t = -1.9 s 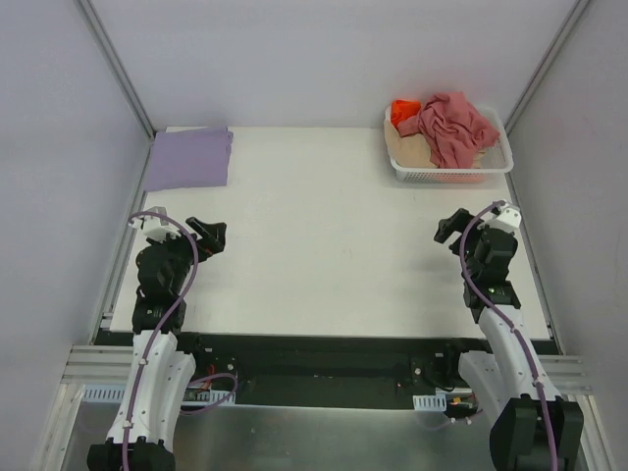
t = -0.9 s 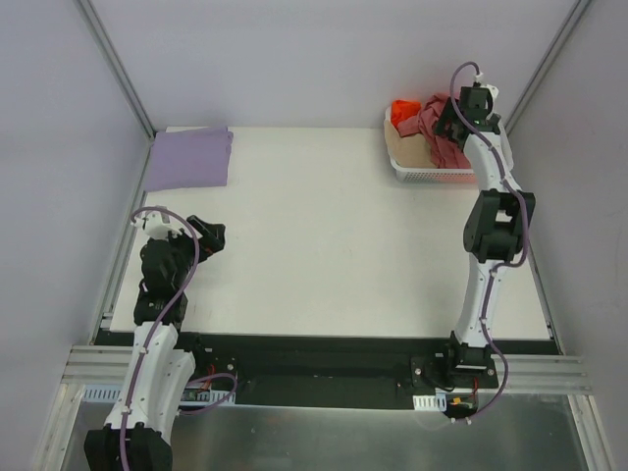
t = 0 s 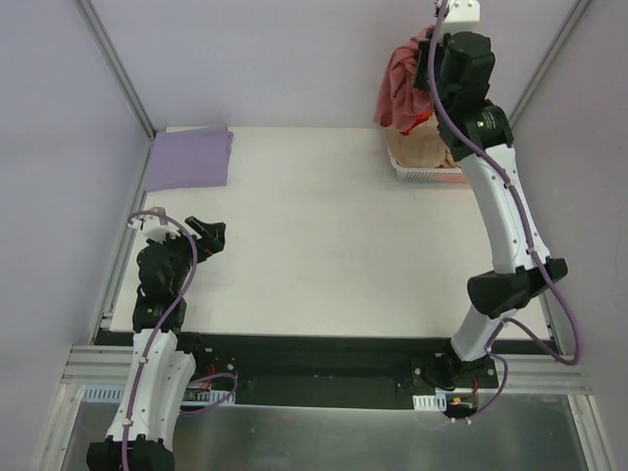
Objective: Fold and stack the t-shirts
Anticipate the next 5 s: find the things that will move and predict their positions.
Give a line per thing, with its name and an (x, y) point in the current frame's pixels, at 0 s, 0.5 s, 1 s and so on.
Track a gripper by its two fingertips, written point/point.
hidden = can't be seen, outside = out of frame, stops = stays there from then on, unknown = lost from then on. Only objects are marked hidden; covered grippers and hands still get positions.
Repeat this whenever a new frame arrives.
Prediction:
pink t-shirt: (410, 83) (300, 152) (303, 201) (304, 222) (304, 222) (304, 222) (304, 221) (301, 216) (296, 215) (296, 215) (313, 202)
robot's left gripper: (195, 234)/(221, 223) (191, 236)/(218, 224) (200, 244)/(225, 229) (236, 253)/(261, 239) (286, 260)/(317, 256) (316, 275)/(337, 279) (316, 279)/(318, 279) (281, 239)/(282, 239) (257, 232)/(257, 232) (242, 222)/(243, 221) (186, 145)/(187, 145)
robot's right gripper: (425, 56)/(426, 56) (339, 121)/(345, 119) (385, 220)/(418, 220) (379, 218)/(411, 217) (384, 220)/(416, 222) (411, 234)/(442, 244) (403, 239)/(434, 247) (396, 247)/(427, 254) (343, 278)/(368, 274) (354, 257)/(354, 257) (407, 163)/(407, 163)

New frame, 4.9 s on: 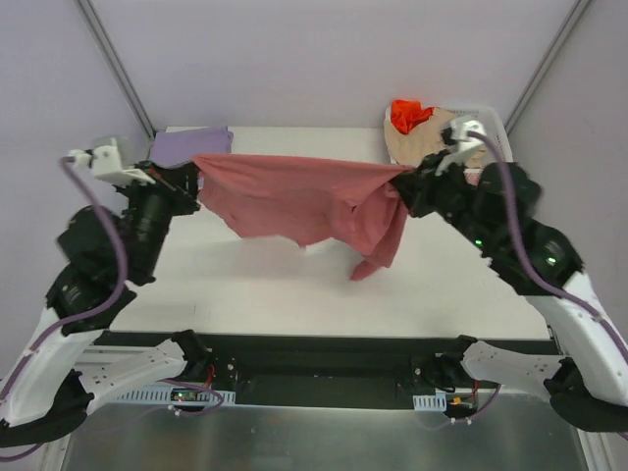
pink t-shirt: (308, 204) (333, 194) (323, 210) (302, 233) (297, 236) (297, 235) (302, 232) (304, 207) (307, 198) (303, 188) (285, 127)
robot's left gripper: (195, 159)/(196, 159) (227, 69)/(228, 69) (213, 114)/(214, 114) (189, 215)/(226, 209) (205, 275)/(237, 259) (211, 317)/(240, 296) (239, 306)/(240, 306) (216, 201)/(217, 201) (118, 118)/(119, 117) (170, 13)/(171, 12) outside
robot's right gripper: (391, 175)/(391, 175) (413, 110)/(413, 110) (402, 157)/(402, 157) (364, 240)/(393, 234) (359, 288)/(389, 280) (344, 305)/(362, 300) (382, 287)/(382, 287) (433, 208)/(433, 208) (499, 144)/(499, 144) (447, 72)/(447, 72) (438, 44)/(438, 44)

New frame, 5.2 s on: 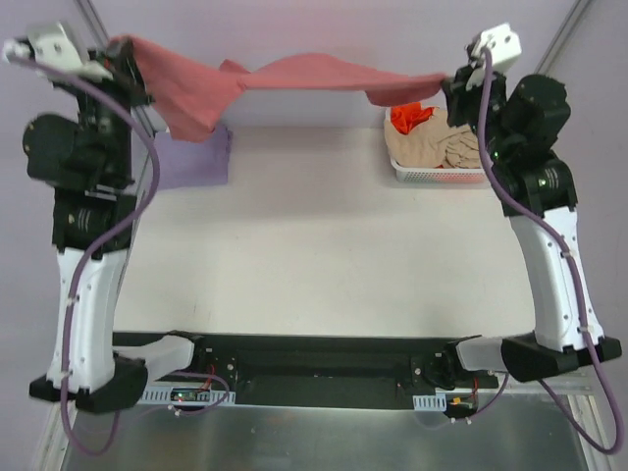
pink t-shirt: (275, 84) (292, 193) (301, 215) (306, 224) (309, 235) stops
white laundry basket with clothes: (448, 144) (448, 144) (448, 144) (448, 144) (448, 144) (450, 144) (458, 143) (469, 144) (462, 150) (447, 161) (461, 142)
robot's left gripper: (130, 39)/(131, 39) (220, 263)/(220, 263) (222, 272)/(222, 272) (213, 281)/(216, 278) (216, 253)/(243, 231) (241, 202)/(266, 187) (214, 220)/(240, 203) (210, 223)/(236, 205) (217, 214)/(245, 197) (229, 252)/(260, 238) (227, 244)/(256, 231)
robot's right gripper: (444, 80)/(444, 80) (406, 251)/(406, 251) (421, 276)/(421, 276) (430, 290)/(431, 290) (398, 245)/(430, 246) (357, 192)/(384, 191) (364, 206)/(391, 205) (387, 198)/(414, 203) (376, 206)/(405, 205) (381, 223)/(411, 224) (396, 186)/(423, 193)

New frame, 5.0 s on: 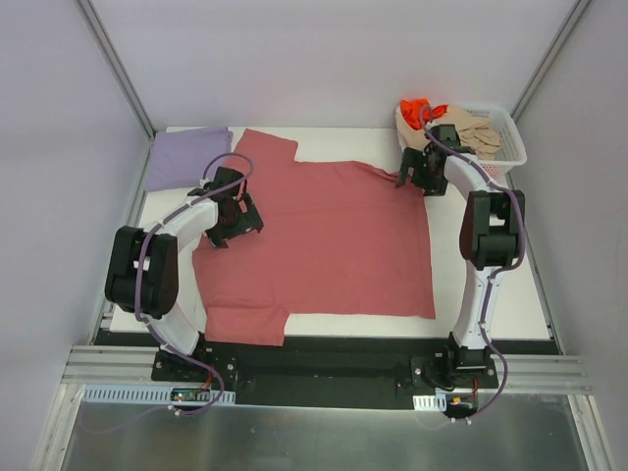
white laundry basket with clothes: (461, 142) (455, 144) (459, 143) (462, 143) (457, 147) (468, 148) (471, 151) (471, 151) (471, 151) (477, 150) (479, 150)
robot's left gripper: (227, 244)/(257, 231) (218, 248)/(247, 233) (212, 250)/(241, 235) (212, 251)/(240, 236) (211, 252)/(240, 237) (211, 252)/(239, 237) (210, 252)/(239, 237) (210, 250)/(239, 235) (208, 252)/(237, 236) stops
robot's right gripper: (396, 186)/(423, 193) (375, 190)/(400, 195) (375, 184)/(399, 192) (387, 170)/(403, 188) (372, 174)/(394, 182) (402, 178)/(417, 199) (418, 198)/(435, 218) (429, 211)/(458, 224) (359, 159)/(388, 157) (369, 166)/(395, 171) (371, 160)/(396, 165)

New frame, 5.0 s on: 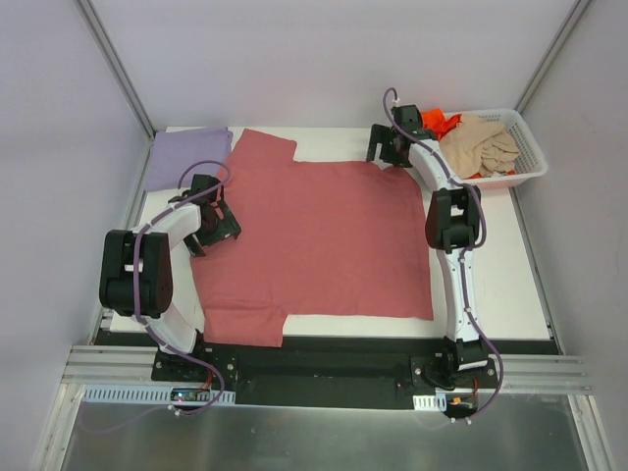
pink t-shirt: (308, 237) (308, 237) (308, 237) (313, 233) (313, 233) (313, 233) (311, 228) stops
robot's left gripper: (204, 252)/(233, 237) (204, 247)/(233, 231) (203, 244)/(232, 228) (203, 240)/(232, 225) (212, 234)/(243, 218) (226, 254)/(256, 241) (225, 233)/(253, 219) (228, 241)/(259, 228) (218, 330)/(245, 315) (219, 329)/(233, 316) (227, 325)/(228, 325)
robot's right gripper: (371, 160)/(396, 165) (393, 167)/(408, 162) (393, 178)/(404, 166) (390, 165)/(407, 149) (375, 152)/(402, 134) (370, 231)/(400, 226) (378, 229)/(407, 231) (385, 229)/(416, 231) (396, 261)/(427, 267) (399, 259)/(430, 266) (405, 264)/(436, 272)

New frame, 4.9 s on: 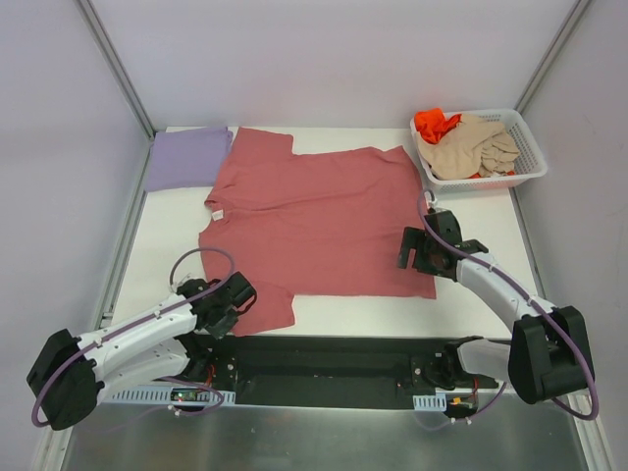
pink t-shirt: (311, 227) (313, 225) (313, 225) (313, 228) (315, 234) (319, 229) (315, 215) (315, 208) (315, 207) (315, 210) (313, 242)
robot's left gripper: (225, 328)/(226, 326) (233, 312)/(234, 312) (233, 302)/(233, 301) (234, 307)/(234, 307) (237, 326)/(237, 325) (259, 269)/(260, 269) (246, 222)/(246, 221) (237, 201)/(238, 201) (221, 193)/(251, 179) (234, 249)/(262, 235) (222, 289)/(249, 270)
robot's right gripper: (401, 263)/(433, 270) (421, 280)/(450, 295) (422, 284)/(432, 290) (427, 292)/(427, 292) (426, 304)/(426, 305) (420, 288)/(421, 289) (419, 246)/(420, 246) (420, 231)/(422, 232) (414, 219)/(443, 232) (381, 241)/(410, 246) (384, 278)/(413, 286)

